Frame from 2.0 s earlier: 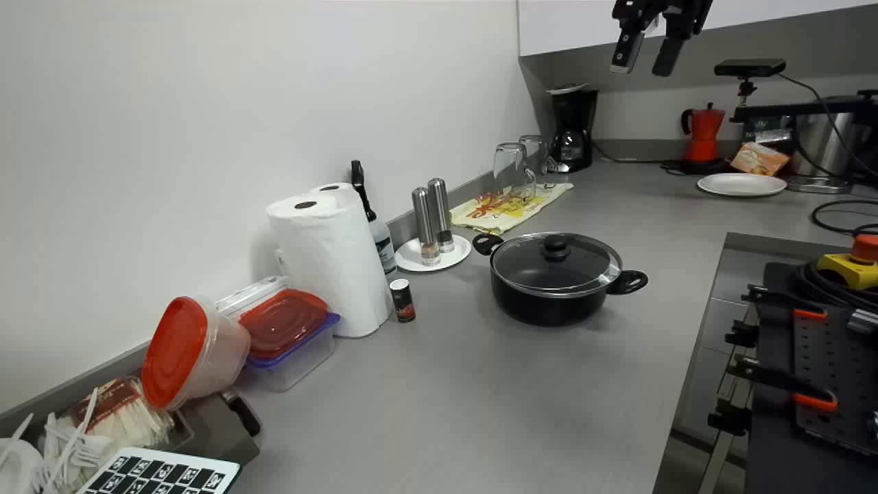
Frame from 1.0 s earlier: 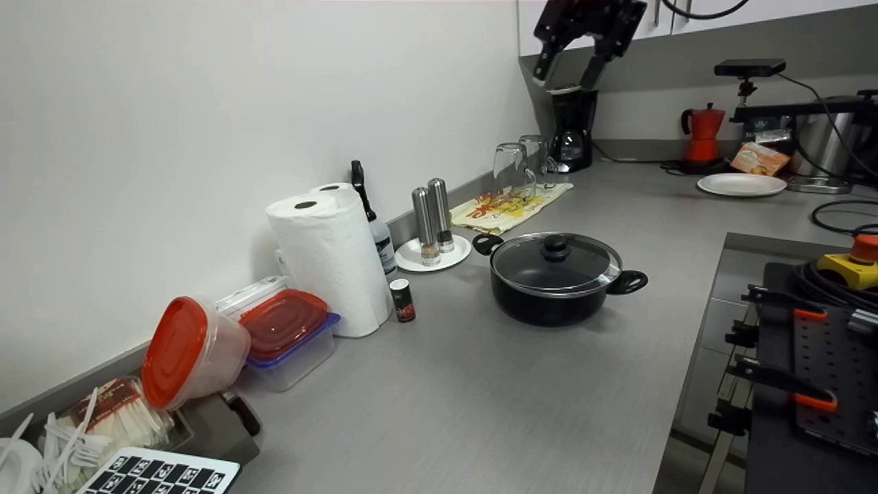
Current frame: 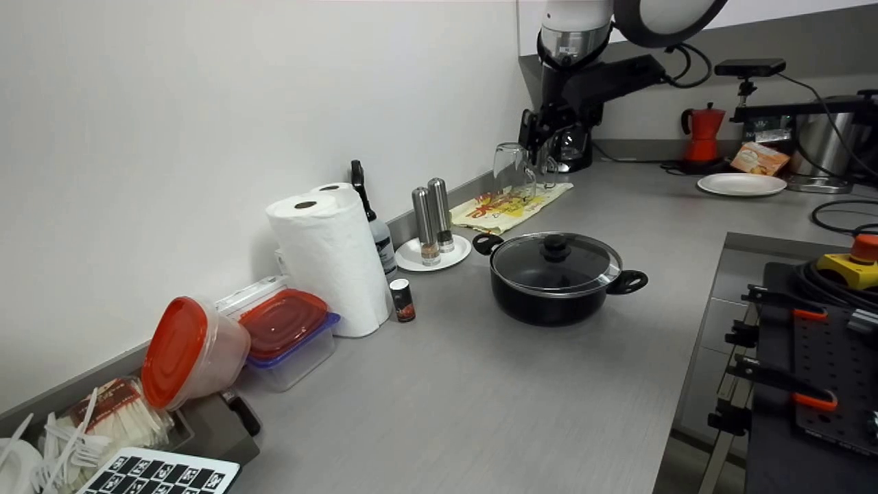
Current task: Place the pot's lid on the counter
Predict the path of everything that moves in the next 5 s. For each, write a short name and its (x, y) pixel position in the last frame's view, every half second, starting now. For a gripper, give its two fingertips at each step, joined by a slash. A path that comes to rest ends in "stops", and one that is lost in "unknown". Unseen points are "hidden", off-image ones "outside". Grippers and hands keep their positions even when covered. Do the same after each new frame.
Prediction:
gripper: (575, 150)/(534, 165) (576, 187)/(536, 203) (572, 209)/(532, 224) (578, 220)/(538, 237) (582, 223)/(542, 241) (578, 232)/(538, 251) (572, 229)/(531, 246) (571, 227)/(531, 244) (569, 231)/(529, 249) (572, 233)/(532, 251) (568, 238)/(525, 248)

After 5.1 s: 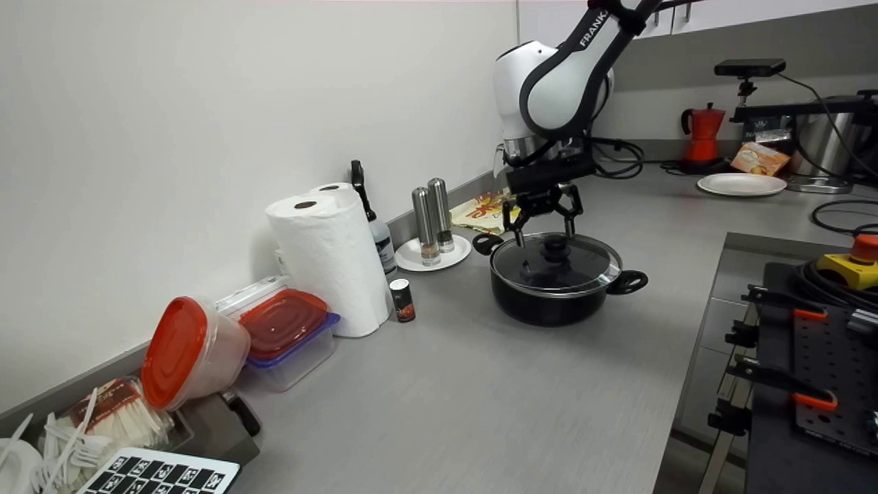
glass lid with black knob: (556, 263) (556, 263) (556, 262) (557, 261) (556, 261) (552, 259) (532, 257) (501, 271) (446, 295) (434, 344) (428, 386)
gripper: (567, 237)/(524, 248) (567, 238)/(525, 247) (569, 243)/(532, 251) (562, 243)/(539, 248) (562, 243)/(539, 248) (556, 242)/(533, 247) (537, 237)/(514, 242) (505, 245)/(481, 252) (451, 262)/(425, 272) (436, 313)/(411, 329) (426, 349)/(402, 366)

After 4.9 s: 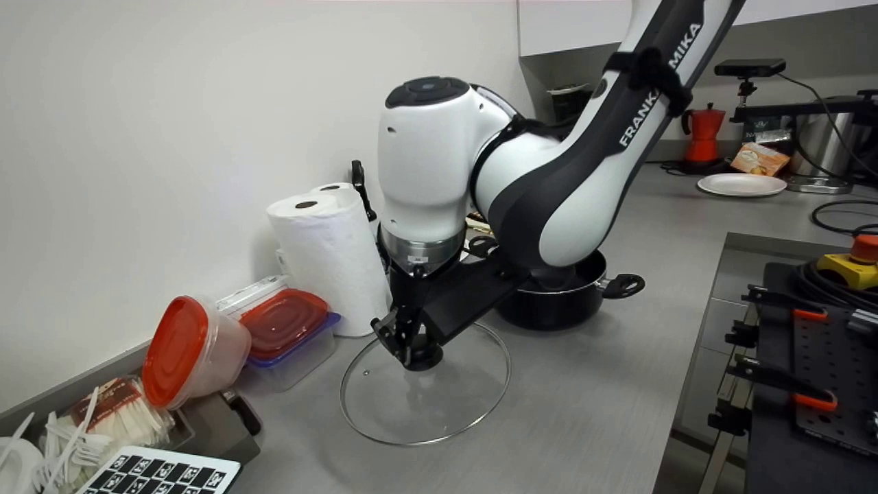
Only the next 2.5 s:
glass lid with black knob: (425, 380) (436, 401) (447, 413) (447, 408) stops
gripper: (427, 343)/(403, 360) (438, 365)/(414, 382) (449, 377)/(424, 392) (452, 375)/(426, 385) (465, 370)/(427, 382) (466, 371)/(427, 383)

